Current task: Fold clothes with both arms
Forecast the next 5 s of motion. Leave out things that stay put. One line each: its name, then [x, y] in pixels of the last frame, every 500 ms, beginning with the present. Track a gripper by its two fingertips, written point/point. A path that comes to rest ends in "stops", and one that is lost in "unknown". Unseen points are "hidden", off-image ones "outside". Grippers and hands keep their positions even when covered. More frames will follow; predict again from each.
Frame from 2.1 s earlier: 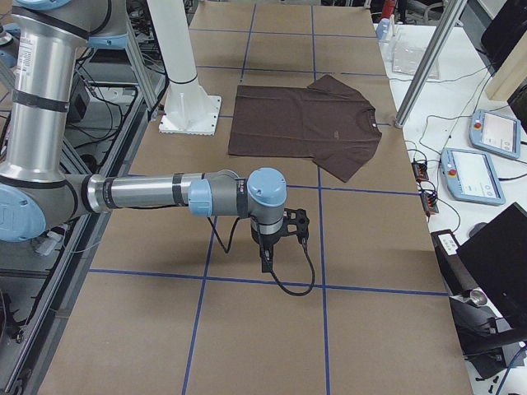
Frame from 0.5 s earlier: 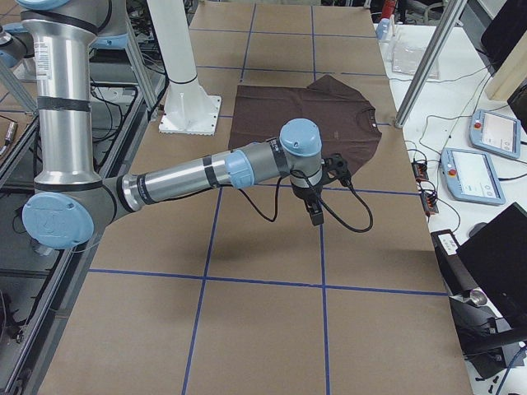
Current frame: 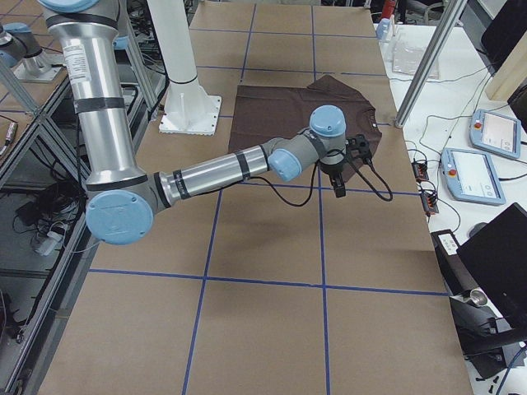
robot's right gripper: [331, 171]/[339, 194] [347, 162]/[349, 178] [346, 165]/[347, 178] [347, 170]/[348, 181] [345, 173]/[346, 184] [344, 174]/[345, 184] [345, 177]/[345, 178] [348, 159]/[348, 159] [343, 136]/[343, 136] [341, 132]/[341, 134] [345, 117]/[346, 130]

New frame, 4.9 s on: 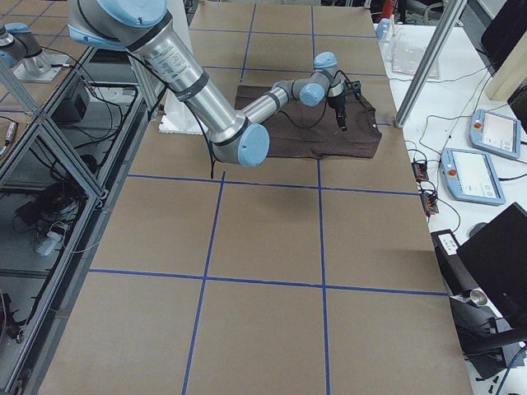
robot's left gripper: outside [323, 6]/[317, 13] [326, 35]/[325, 38] [330, 62]/[331, 64] [333, 70]/[334, 72] [332, 72]/[333, 75] [331, 73]/[332, 75] [330, 74]/[331, 77] stops
robot's right gripper: [344, 119]/[345, 131] [347, 113]/[351, 129] [345, 120]/[351, 138] [344, 125]/[351, 142] [344, 126]/[351, 143] [344, 126]/[351, 144] [343, 128]/[350, 145] stops

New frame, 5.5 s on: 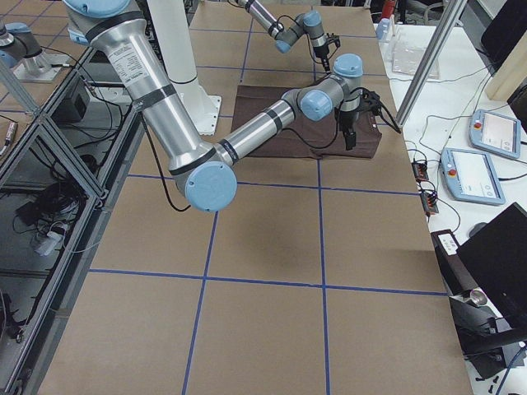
robot's left gripper: [328, 78]/[328, 78] [328, 77]/[328, 77] [327, 75]/[327, 79] [327, 75]/[327, 79] [327, 77]/[327, 77] [328, 77]/[328, 77] [327, 81]/[327, 81] [331, 90]/[331, 90] [331, 94]/[331, 94] [324, 95]/[326, 99] [314, 86]/[316, 93]
robot's right gripper: [342, 131]/[348, 149] [342, 132]/[348, 150] [342, 132]/[348, 150] [341, 132]/[347, 150] [340, 133]/[346, 151] [340, 132]/[346, 150] [340, 132]/[346, 150] [340, 132]/[346, 150] [341, 133]/[347, 150] [337, 130]/[344, 148] [325, 118]/[334, 135]

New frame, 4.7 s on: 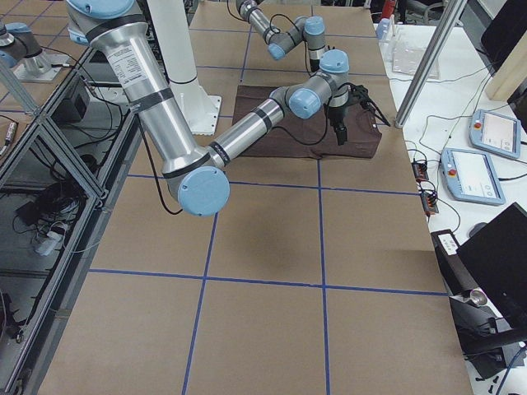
robot's left gripper: [320, 91]/[323, 98] [313, 84]/[315, 92] [303, 79]/[301, 86] [279, 82]/[276, 88] [257, 87]/[256, 93] [251, 86]/[250, 92] [244, 85]/[243, 91] [238, 87]/[237, 92] stops
robot's right gripper: [333, 126]/[341, 144] [323, 116]/[331, 133] [314, 120]/[318, 137] [283, 117]/[281, 134] [256, 122]/[253, 137] stops

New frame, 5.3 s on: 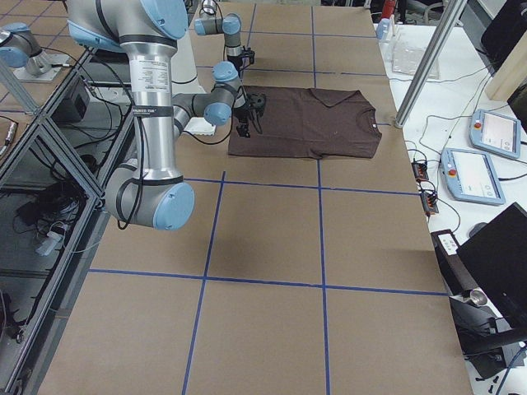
dark brown T-shirt: [305, 123] [304, 122] [303, 122] [303, 121] [302, 121] [302, 121] [302, 121] [302, 121] [302, 121] [299, 120] [291, 118]
robot's left gripper: [238, 89]/[238, 91] [239, 88]/[239, 88] [237, 83]/[237, 83] [237, 82]/[237, 82] [237, 82]/[237, 82] [237, 82]/[237, 82] [237, 82]/[237, 82] [237, 82]/[237, 82] [237, 82]/[237, 82] [237, 82]/[237, 82] [234, 74]/[234, 74]
robot's right gripper: [252, 121]/[248, 137] [251, 124]/[247, 140] [241, 133]/[237, 143] [236, 141]/[232, 149] [236, 146]/[232, 154] [236, 148]/[232, 157] [236, 149]/[232, 156] [234, 149]/[231, 156] [233, 150]/[231, 156] [233, 153]/[233, 153] [228, 132]/[228, 132]

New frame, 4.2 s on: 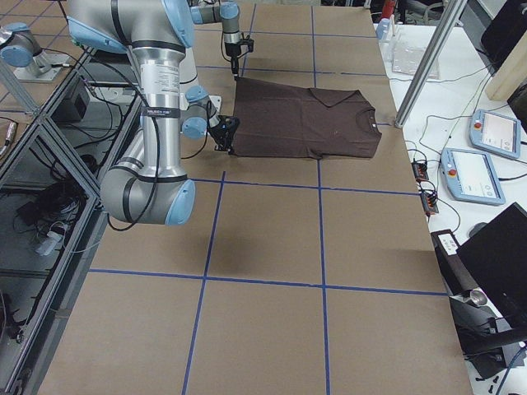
dark brown T-shirt: [302, 121] [295, 119] [288, 117] [285, 116] [293, 117] [302, 119] [307, 121] stops
robot's left gripper: [237, 82]/[237, 82] [237, 81]/[237, 81] [229, 59]/[229, 59] [245, 49]/[245, 49] [285, 51]/[285, 52] [311, 59]/[311, 60] [323, 71]/[323, 71] [328, 80]/[328, 81] [329, 79]/[328, 83] [313, 67]/[309, 77] [287, 77]/[284, 85]
robot's right gripper: [232, 153]/[232, 153] [233, 147]/[233, 147] [220, 117]/[220, 117] [229, 106]/[228, 107] [269, 110]/[269, 110] [304, 121]/[304, 121] [322, 137]/[321, 138] [327, 147]/[327, 147] [328, 149]/[327, 151] [326, 134]/[324, 148] [325, 129]/[322, 144]

